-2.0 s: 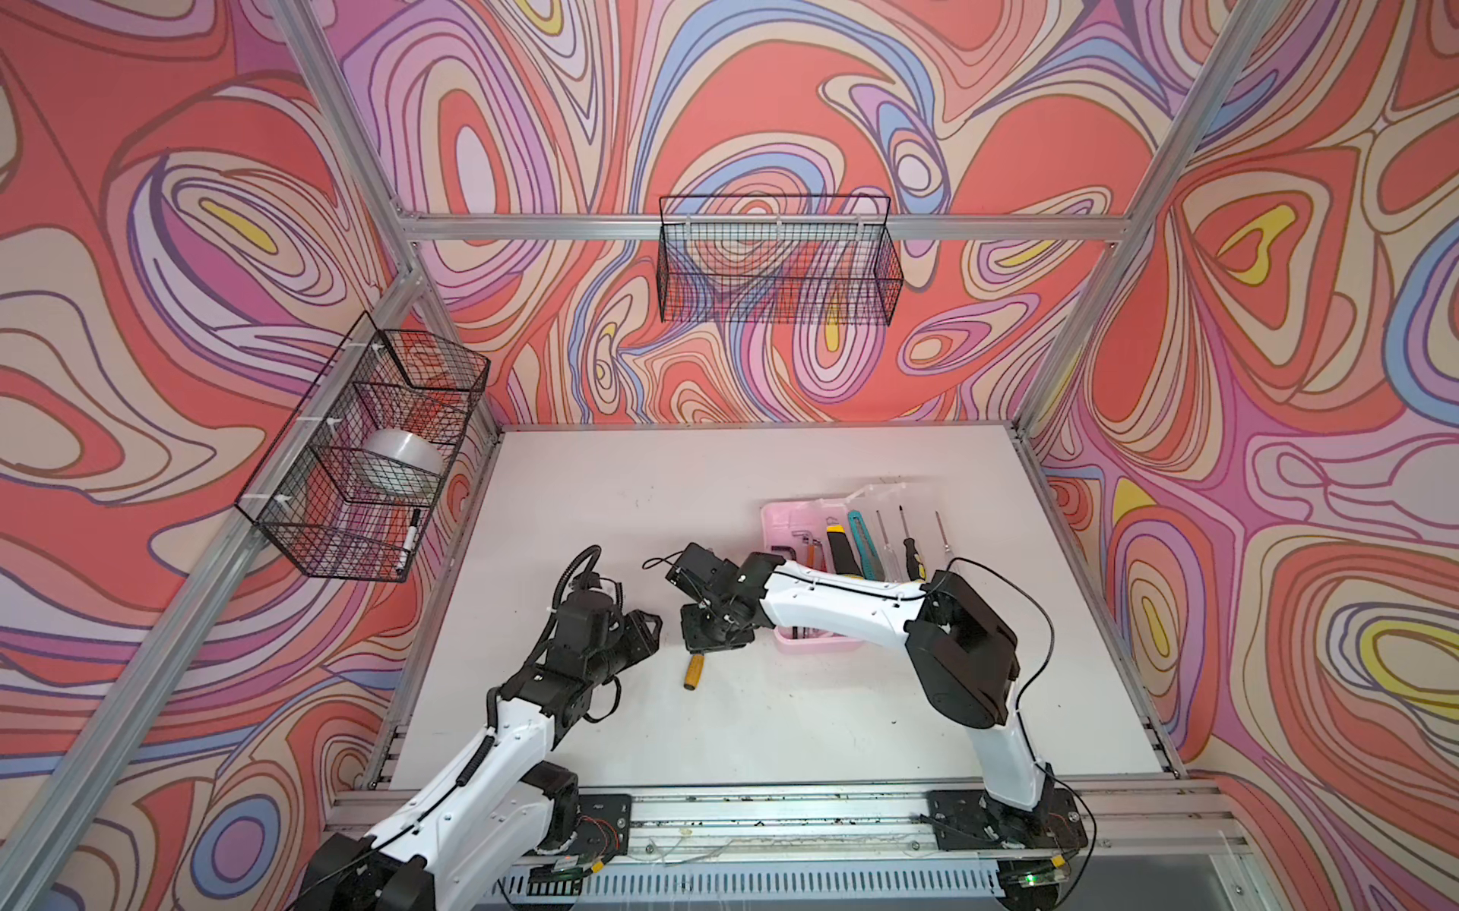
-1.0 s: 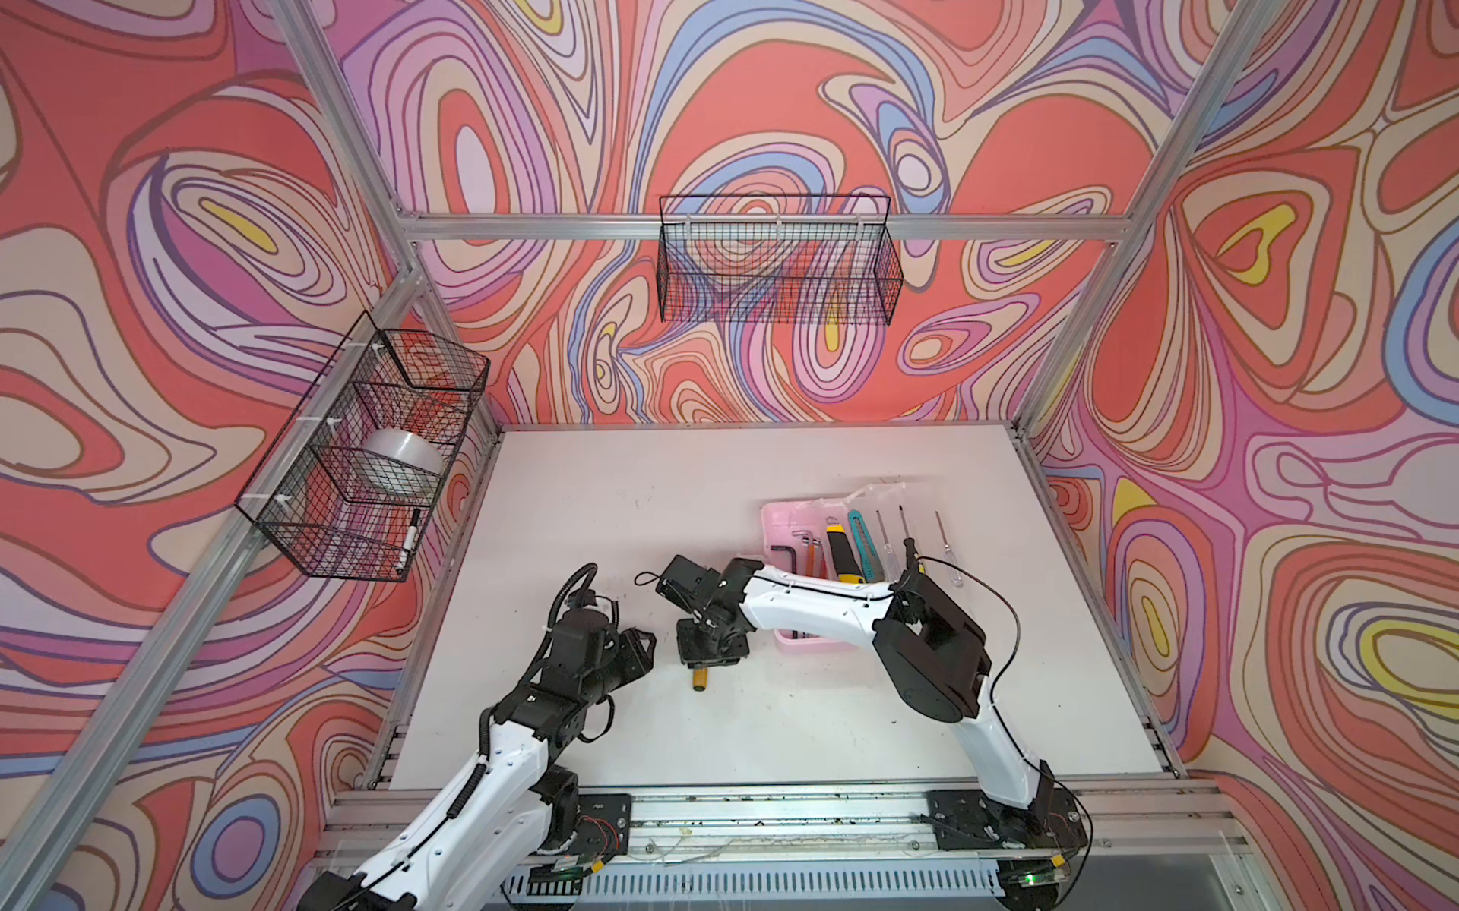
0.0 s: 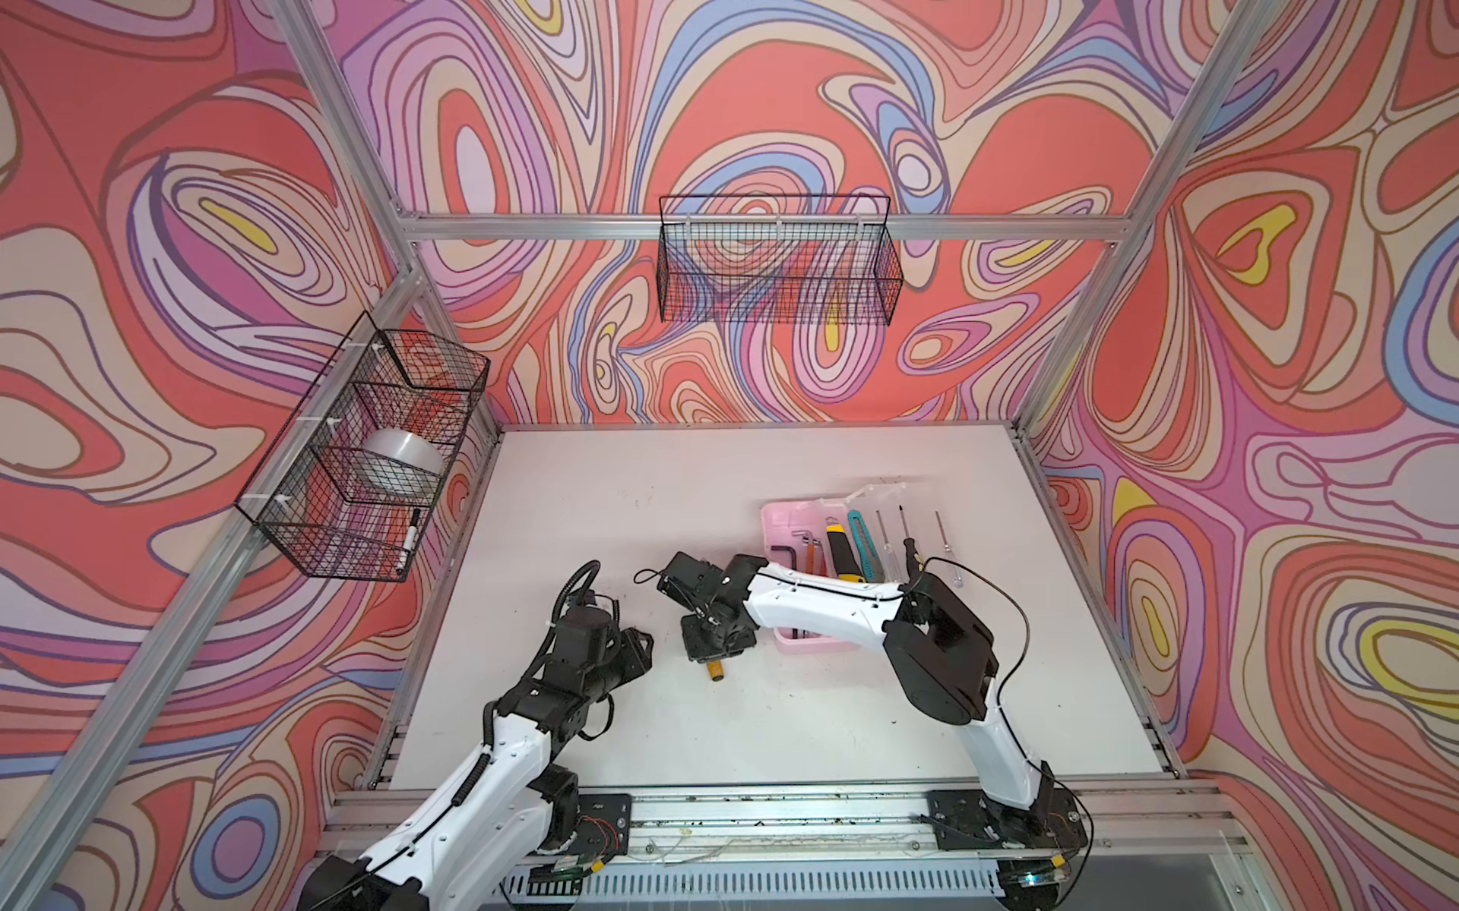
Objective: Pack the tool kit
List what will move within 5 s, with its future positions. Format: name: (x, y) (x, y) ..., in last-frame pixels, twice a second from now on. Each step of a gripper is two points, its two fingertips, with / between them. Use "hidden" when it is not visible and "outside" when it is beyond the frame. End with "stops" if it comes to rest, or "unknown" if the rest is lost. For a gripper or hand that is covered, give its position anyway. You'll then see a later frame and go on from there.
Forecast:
orange-handled screwdriver: (709, 647) (773, 560) (925, 526) (938, 543) (935, 546) (939, 544) (939, 544) (939, 544) (939, 544) (906, 542) (873, 540)
pink toolbox with clear lid: (859, 567) (859, 567) (859, 567) (859, 567) (859, 567) (859, 567) (859, 567) (859, 567) (859, 567) (832, 566) (805, 565)
robot's left gripper: (630, 650)/(650, 640) (638, 607)/(659, 596) (661, 566)/(681, 557) (670, 555)/(689, 546) (670, 557)/(690, 548) (674, 547)/(695, 538) (737, 506)/(760, 502) (754, 520)/(776, 520) (761, 519)/(769, 519) (738, 517)/(740, 517) (706, 524)/(707, 523)
robot's right gripper: (703, 651)/(713, 649) (784, 509)/(795, 507) (929, 521)/(941, 521) (932, 545)/(943, 544) (926, 551)/(938, 550) (924, 543)/(947, 543) (899, 514)/(922, 518) (905, 511)/(928, 514) (901, 513)/(924, 517) (915, 516)/(937, 521) (951, 558)/(967, 570)

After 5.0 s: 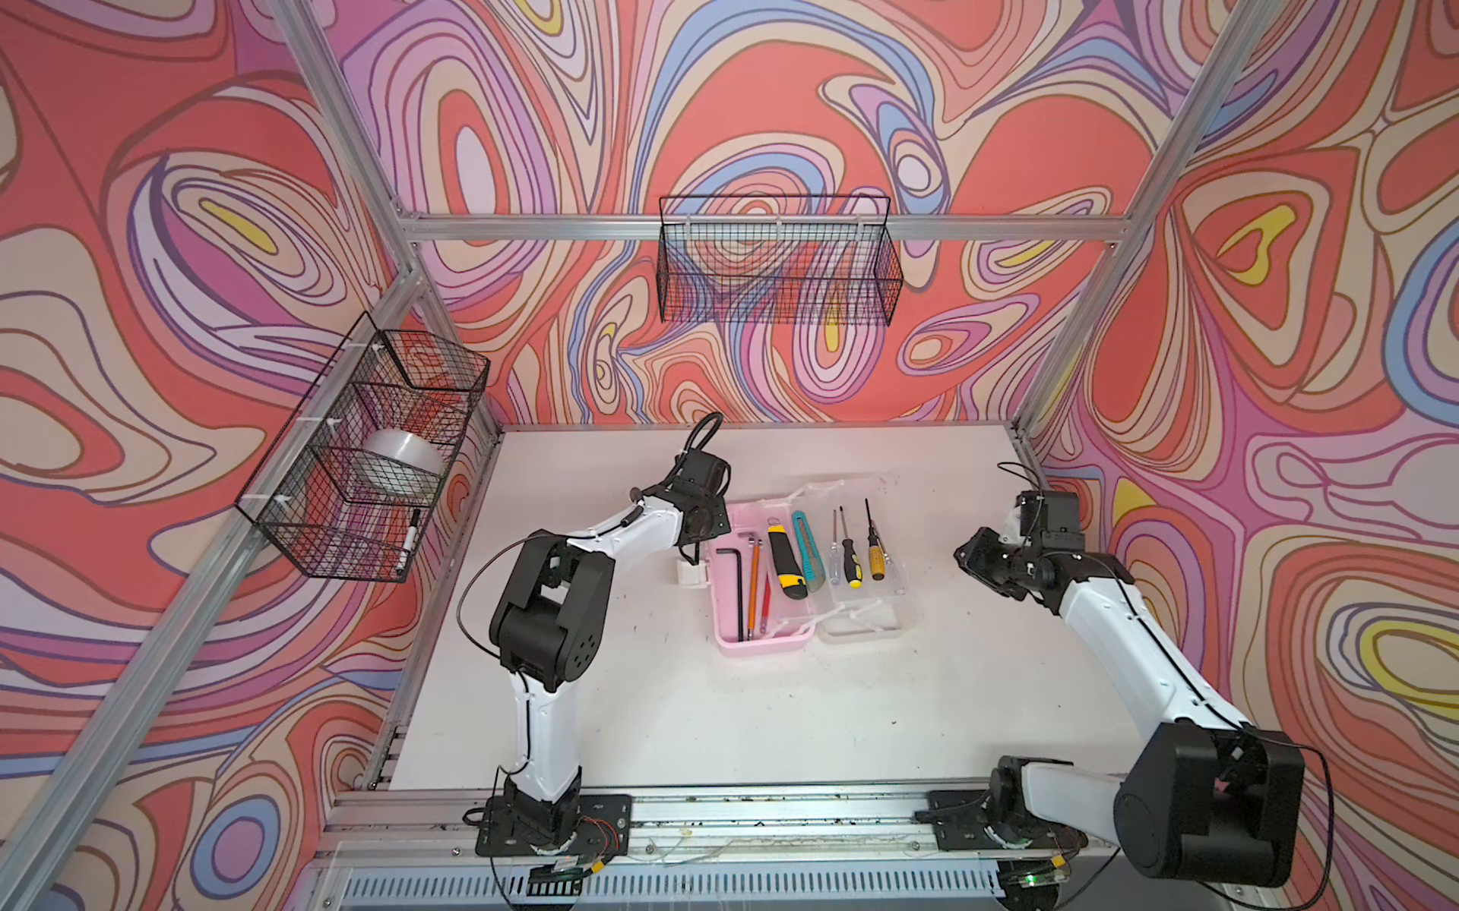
orange-handled screwdriver: (873, 540) (871, 540) (871, 540) (871, 537) (867, 537) (834, 536) (805, 537) hidden hidden hidden hidden
pink toolbox with clear lid: (805, 565) (802, 565) (802, 565) (804, 565) (806, 564) (788, 563) (768, 568) (777, 581) stops
robot's left gripper: (707, 523)/(708, 523) (705, 524)/(706, 523) (705, 524)/(707, 524) (707, 524)/(708, 524) (717, 528)/(718, 527) (713, 526)/(714, 526) (711, 523)/(712, 523) (733, 532)/(734, 532) (724, 530)/(728, 528) (700, 508)/(718, 503) (674, 542)/(693, 537)
robot's right gripper: (953, 553)/(971, 564) (919, 589)/(930, 599) (898, 609)/(910, 618) (902, 615)/(904, 616) (919, 602)/(921, 603) (896, 570)/(899, 570) (836, 553)/(841, 552) (763, 555)/(780, 553) (767, 539)/(791, 536) (774, 547)/(797, 544) (758, 564)/(778, 560)

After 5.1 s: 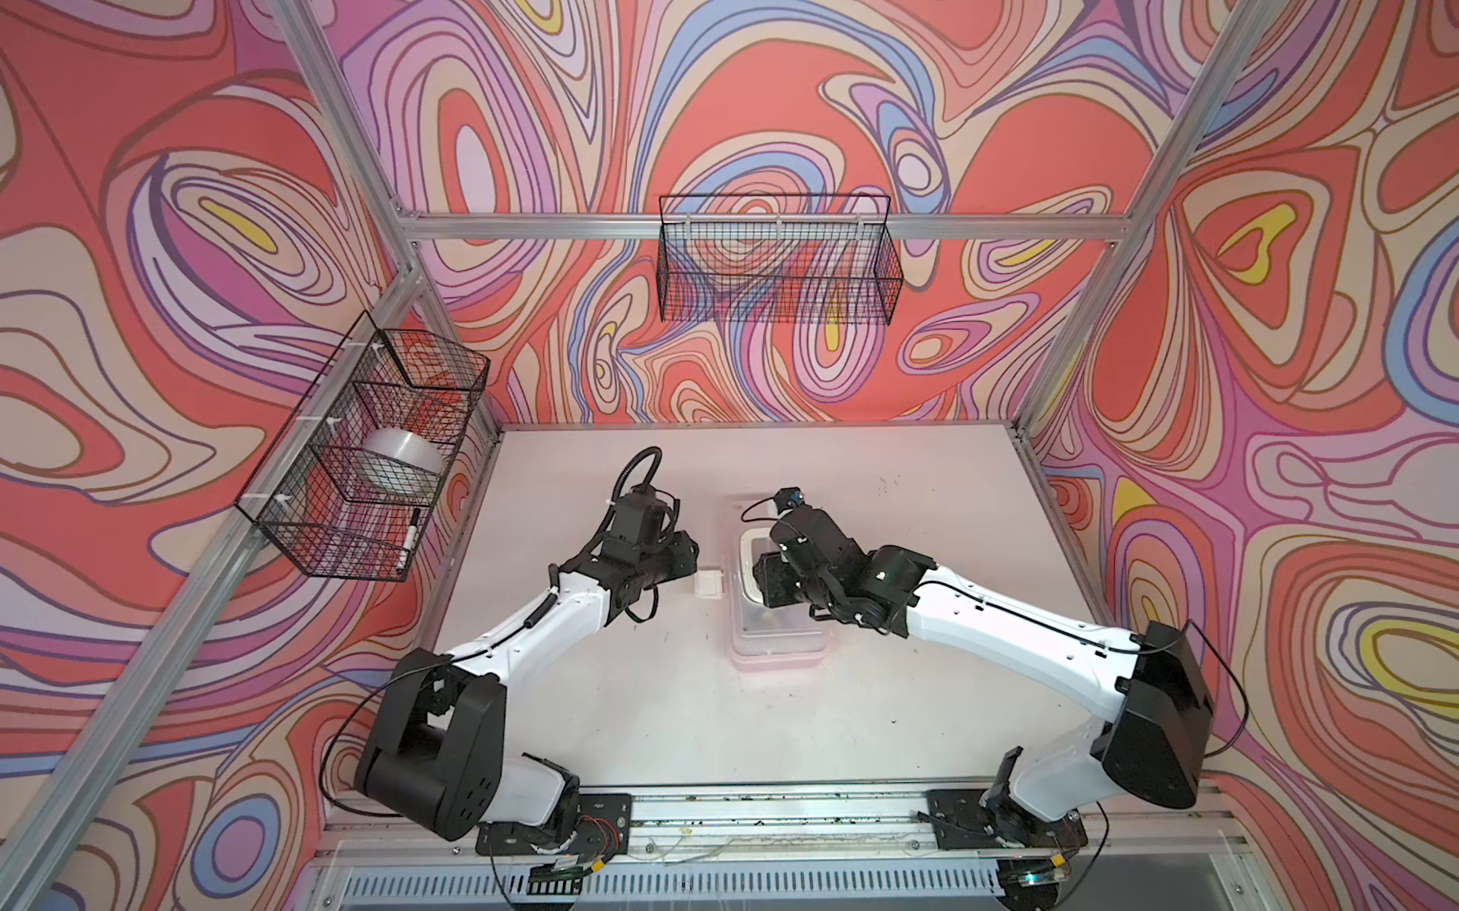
robot's left gripper: (677, 554)/(697, 549) (688, 570)/(707, 565) (702, 588)/(714, 583) (708, 586)/(711, 584) (704, 584)/(715, 579) (703, 581)/(714, 575) (705, 578)/(716, 573) stops

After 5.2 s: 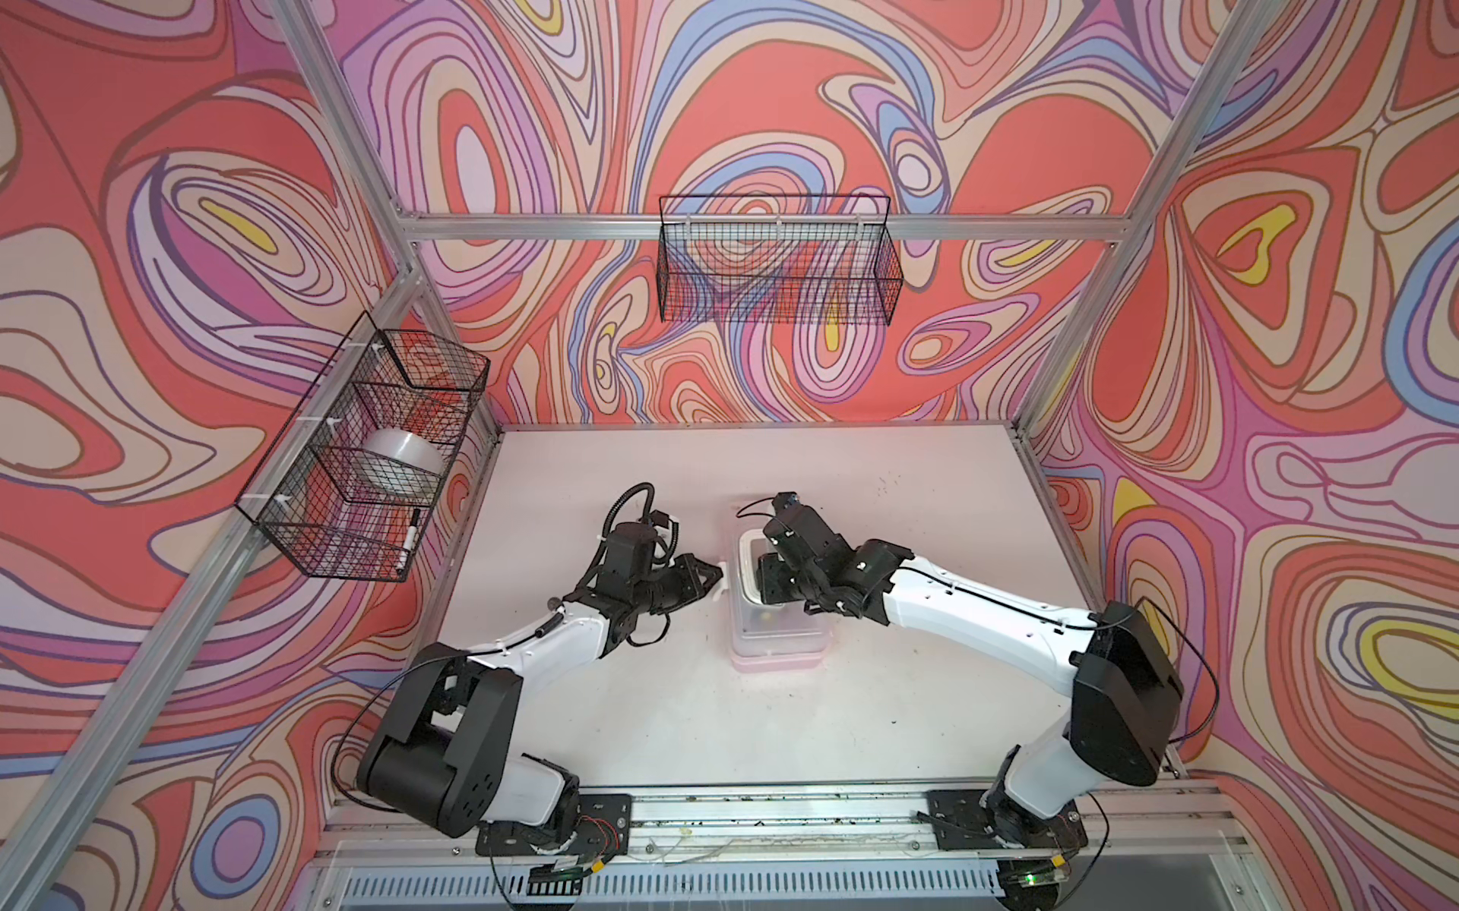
robot's left gripper: (716, 577)/(721, 574) (716, 578)/(722, 575) (716, 584)/(723, 580) (716, 588)/(726, 583) (720, 587)/(728, 583) (722, 588)/(729, 585) (699, 593)/(718, 584) (638, 542)/(678, 532) (553, 571)/(602, 563) (545, 562)/(591, 554) (550, 566)/(606, 561)
robot's right gripper: (758, 575)/(774, 573) (755, 571)/(770, 570) (749, 575)/(764, 573) (747, 577)/(762, 576) (828, 529)/(843, 533) (828, 582)/(841, 588) (828, 574)/(841, 580) (854, 513)/(907, 526) (916, 531)/(975, 540) (926, 525)/(982, 535) (929, 546)/(986, 554)

